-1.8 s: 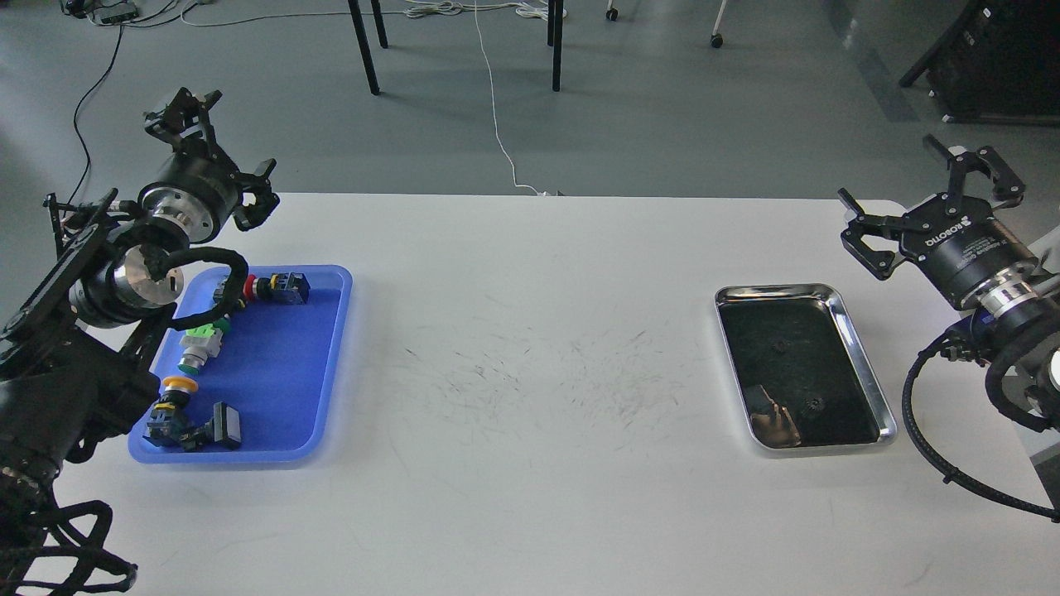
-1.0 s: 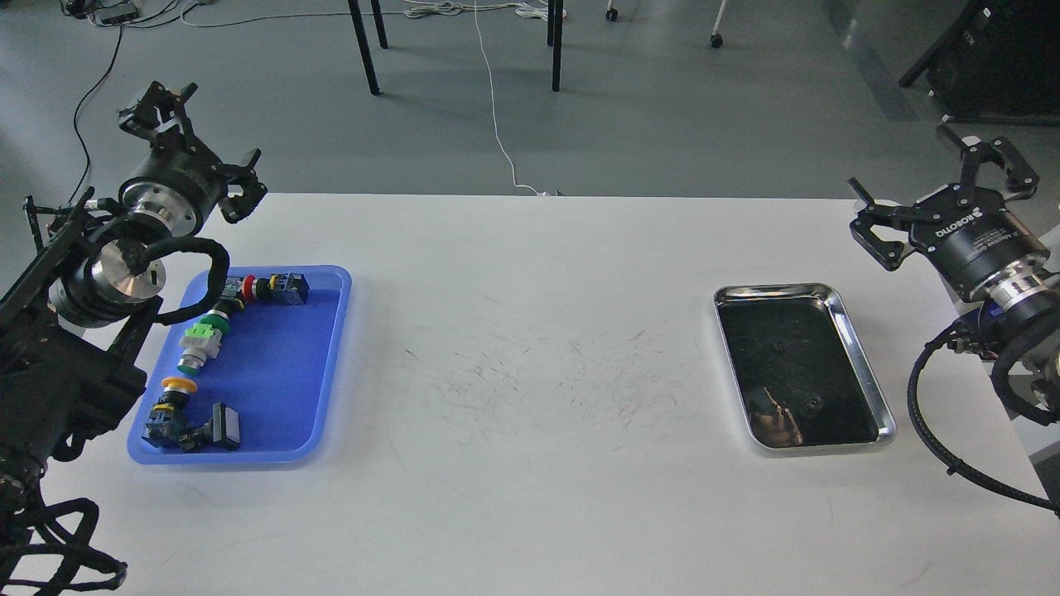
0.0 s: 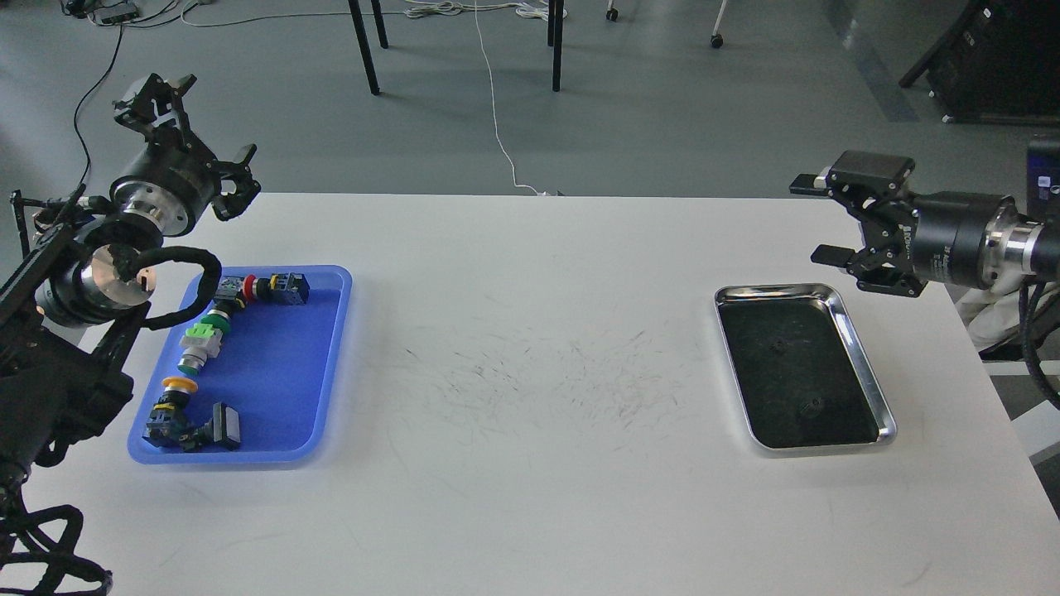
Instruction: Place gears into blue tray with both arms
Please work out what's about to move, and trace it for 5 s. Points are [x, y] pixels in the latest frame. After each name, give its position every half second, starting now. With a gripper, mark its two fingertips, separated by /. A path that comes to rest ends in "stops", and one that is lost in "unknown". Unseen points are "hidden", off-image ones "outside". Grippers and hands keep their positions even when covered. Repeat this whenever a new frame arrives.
small black gear: [775, 349] [775, 349] [775, 349] hidden hidden hidden hidden hidden hidden hidden [449, 389]
robot's left gripper: [187, 83]/[246, 145] [185, 79]/[243, 142] [178, 76]/[236, 139] [171, 75]/[230, 139] [169, 77]/[228, 140] [163, 76]/[223, 139] [163, 76]/[222, 139] [162, 76]/[221, 139] [162, 86]/[220, 149] [161, 86]/[219, 148] [150, 86]/[208, 150]
robot's right gripper: [786, 198]/[813, 256] [814, 337]/[882, 326] [764, 333]/[825, 323] [738, 348]/[786, 340] [748, 353]/[772, 349] [772, 312]/[773, 312] [642, 239]/[644, 239] [517, 290]/[519, 291] [484, 374]/[488, 375] [463, 374]/[508, 383] [432, 252]/[481, 283]

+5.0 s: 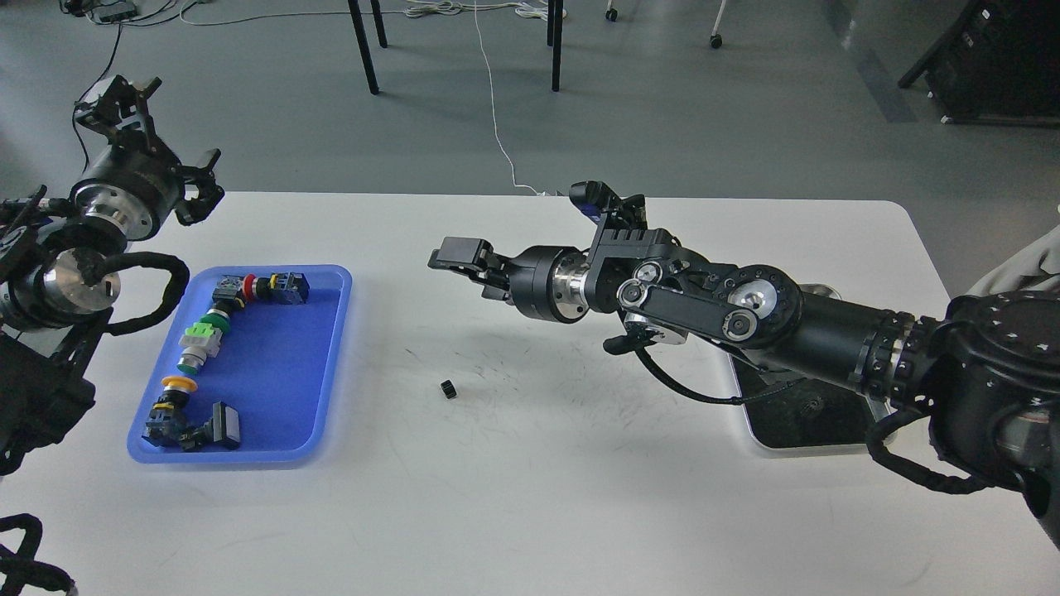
small black gear: [449, 389] [449, 389] [449, 389] [449, 389] [449, 389] [450, 389] [454, 390] [382, 337] [303, 311] [306, 338] [310, 364]
robot's left gripper: [148, 87]/[206, 150] [180, 68]/[223, 140] [340, 120]/[323, 179] [457, 349]/[404, 319] [473, 402]/[427, 363] [472, 407]/[441, 383] [466, 393]/[458, 388] [406, 331]/[398, 325] [287, 315]/[276, 313] [311, 337]/[284, 337] [314, 322]/[262, 323]
robot's right gripper: [431, 243]/[478, 276] [655, 51]/[630, 125] [912, 138]/[841, 186] [897, 165]/[830, 213] [888, 172]/[823, 221] [881, 180]/[818, 229] stops

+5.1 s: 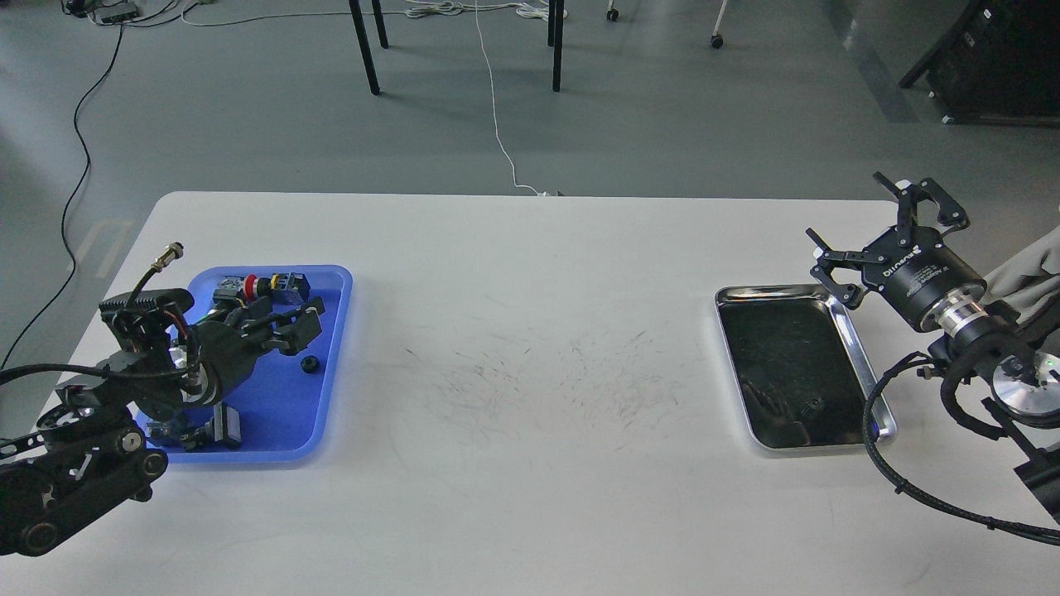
small black gear: [813, 404] [813, 404] [813, 404] [813, 404] [813, 404] [813, 404] hidden hidden hidden hidden [720, 299]
robot's left gripper: [321, 303]/[266, 304] [397, 171]/[366, 212] [388, 97]/[404, 166] [296, 115]/[336, 179] [279, 121]/[324, 182] [272, 118]/[318, 180] [266, 126]/[312, 186] stops
robot's right gripper: [876, 176]/[814, 227] [916, 143]/[846, 198] [960, 123]/[880, 178] [981, 82]/[897, 152] [831, 107]/[845, 172] [707, 320]/[767, 319] [802, 382]/[866, 370] [793, 392]/[854, 383] [792, 406]/[827, 400] [807, 406]/[808, 406] [746, 298]/[747, 298]

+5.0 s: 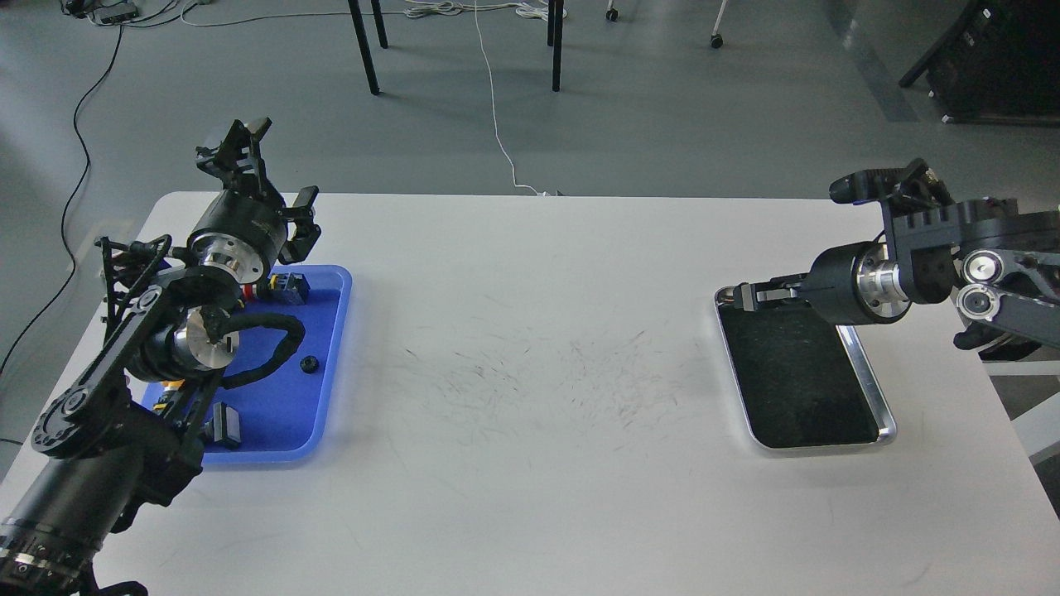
small black gear: [725, 298] [532, 331] [473, 361] [466, 390] [468, 403] stops
robot's left gripper: [262, 125]/[308, 186] [246, 120]/[292, 182] [234, 119]/[280, 181] [232, 118]/[278, 180] [230, 122]/[276, 184] [223, 131]/[256, 197] [394, 271]/[352, 294] [483, 380]/[430, 348] [503, 410]/[456, 385] [489, 406]/[471, 398] [463, 406]/[460, 405]
robot's right gripper: [750, 301]/[751, 301] [527, 287]/[528, 287] [476, 360]/[478, 361] [457, 384]/[479, 399] [446, 303]/[483, 345] [631, 104]/[605, 174] [924, 183]/[850, 223] [921, 193]/[846, 231] [925, 198]/[851, 237] stops

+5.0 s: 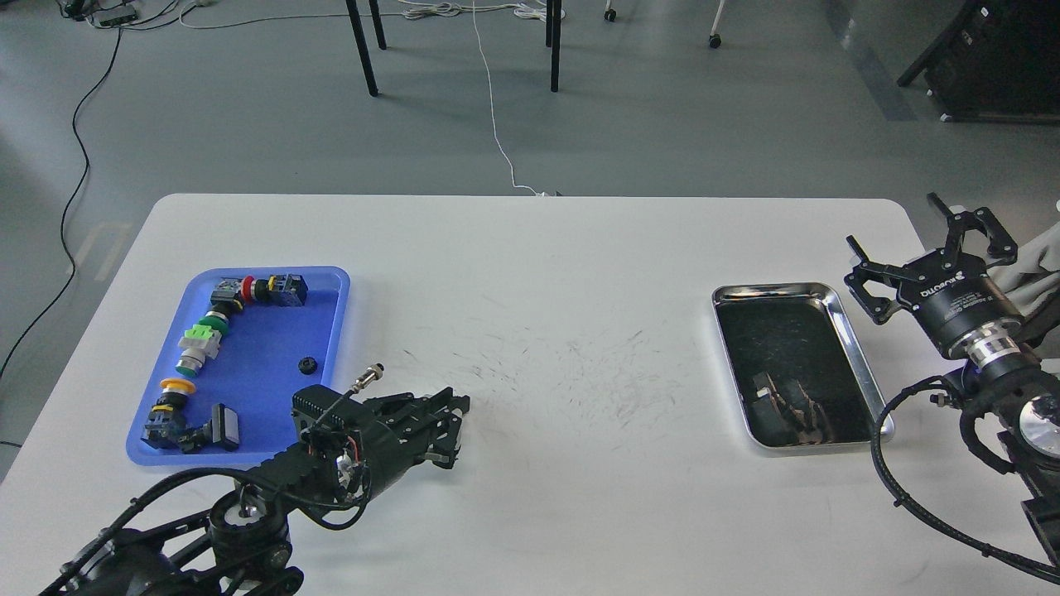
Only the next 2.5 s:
small black gear: [460, 404] [304, 307] [279, 336] [263, 367] [257, 372] [257, 372]
robot's left gripper: [458, 402]/[456, 401] [307, 307]/[304, 306] [285, 331]/[282, 330] [269, 366]/[253, 360] [282, 358]/[221, 340] [199, 117]/[191, 176]
robot's right gripper: [928, 197]/[854, 235] [922, 193]/[848, 233] [918, 194]/[845, 235] [916, 197]/[843, 236] [914, 195]/[841, 235] [926, 172]/[847, 216]

